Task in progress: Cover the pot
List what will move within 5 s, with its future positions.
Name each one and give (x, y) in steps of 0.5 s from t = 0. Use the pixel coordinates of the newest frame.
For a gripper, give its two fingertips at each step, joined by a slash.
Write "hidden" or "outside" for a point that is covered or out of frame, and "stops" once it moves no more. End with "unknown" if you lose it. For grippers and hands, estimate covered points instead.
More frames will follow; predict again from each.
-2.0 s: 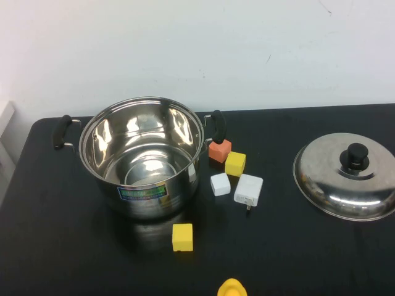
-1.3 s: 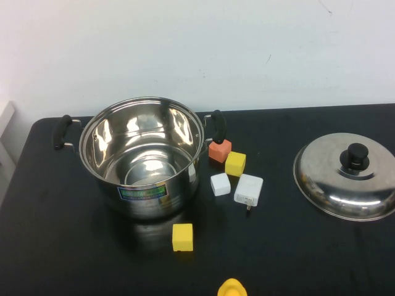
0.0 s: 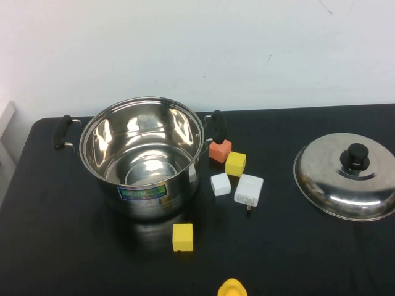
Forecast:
steel pot lid with black knob: (348, 176) (348, 176) (348, 176) (348, 176) (348, 176) (347, 167) (319, 153) (251, 141) (182, 128) (145, 124) (138, 139)
robot's right gripper: outside outside outside (364, 149)/outside (344, 163)/(371, 158) (349, 164)/(373, 161) (336, 99)/(357, 89) (198, 80)/(211, 63) (135, 91)/(148, 78) (141, 100)/(155, 89) (125, 118)/(139, 105)

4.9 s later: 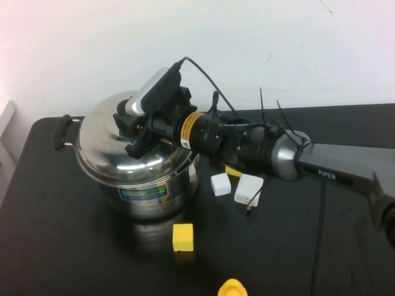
steel pot lid with black knob: (138, 139) (138, 140) (144, 136) (146, 135) (146, 136) (144, 139) stops
robot's right gripper: (126, 116)/(139, 103) (125, 118)/(139, 105) (128, 113)/(142, 101) (134, 113)/(148, 100) (133, 114)/(147, 101) (132, 119)/(146, 107) (130, 119)/(146, 107) (167, 54)/(178, 46) (272, 92)/(274, 90) (379, 193)/(381, 190) outside

